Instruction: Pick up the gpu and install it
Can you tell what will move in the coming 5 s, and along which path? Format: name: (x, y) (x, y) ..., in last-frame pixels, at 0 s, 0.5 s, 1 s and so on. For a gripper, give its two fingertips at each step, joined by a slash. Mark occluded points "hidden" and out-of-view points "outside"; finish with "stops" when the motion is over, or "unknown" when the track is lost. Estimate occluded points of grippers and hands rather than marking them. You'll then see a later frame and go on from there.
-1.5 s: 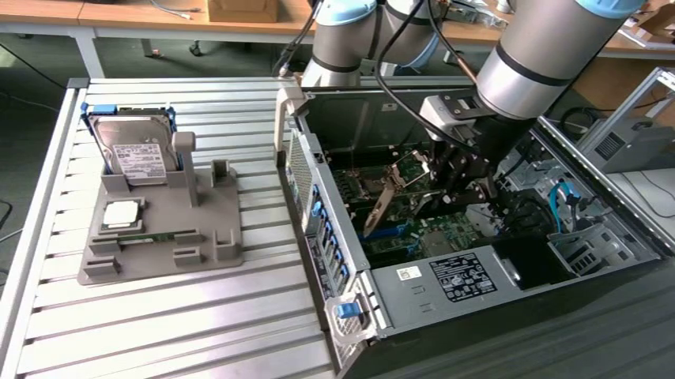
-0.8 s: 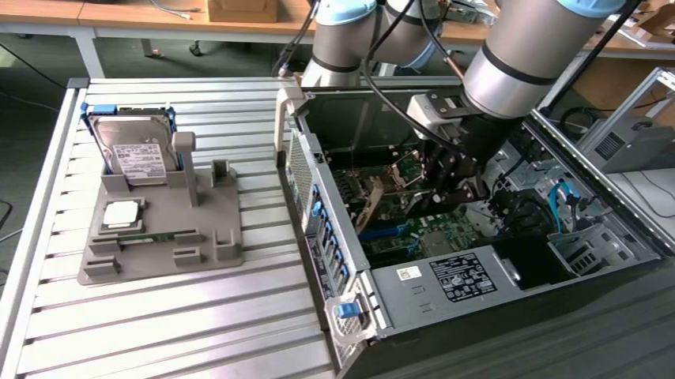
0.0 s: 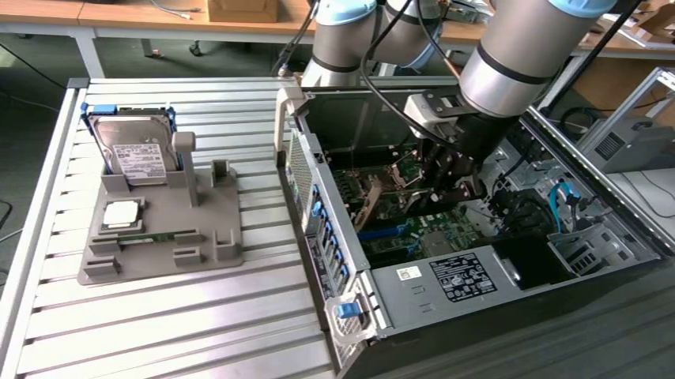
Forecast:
graphics card with metal bracket: (404, 206) (406, 208) (407, 209) (409, 210) (410, 210) (408, 208) (406, 207) (400, 205) (393, 205) (387, 206) (382, 208)
gripper: (422, 195)/(428, 204) (423, 197)/(428, 206) (427, 196)/(433, 206) (429, 196)/(435, 205) (431, 200)/(437, 209) (430, 199)/(436, 208) (426, 195)/(432, 204) (418, 195)/(424, 204) (411, 196)/(416, 205) (405, 197)/(410, 206) (399, 199)/(404, 208)

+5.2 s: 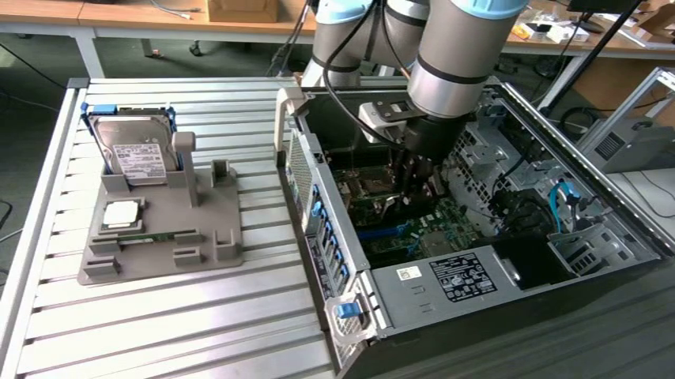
gripper: (397, 200)/(402, 208) (392, 201)/(397, 210) (388, 204)/(393, 213) (387, 207)/(391, 215) (386, 207)/(390, 216) stops

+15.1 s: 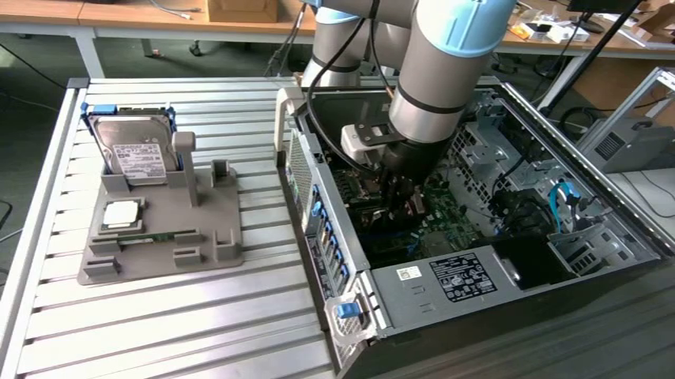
gripper: (383, 212)/(387, 221) (383, 213)/(387, 222) (383, 213)/(387, 222) (382, 213)/(387, 222) (382, 214)/(386, 223) (381, 211)/(388, 225) (381, 209)/(389, 226) (385, 200)/(393, 217) (388, 195)/(395, 209) (392, 201)/(393, 204) (402, 202)/(402, 203)

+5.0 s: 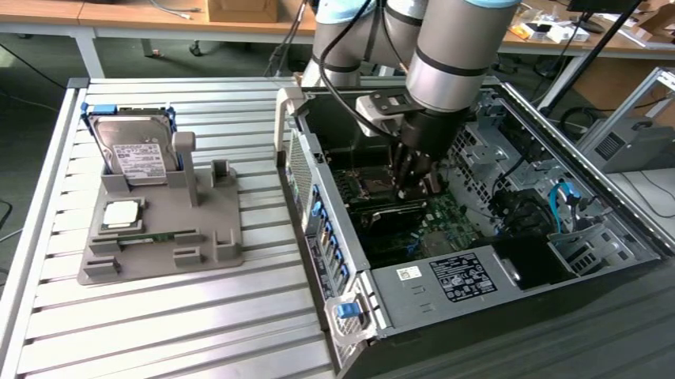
gripper: (402, 202)/(402, 203) (413, 203)/(413, 203) (424, 202)/(424, 203) (424, 202)/(424, 202) (424, 202)/(424, 202) (423, 202)/(424, 203) (412, 204)/(412, 204) (398, 206)/(398, 206) (376, 206)/(376, 207) (365, 208)/(366, 208) (364, 211)/(364, 212)

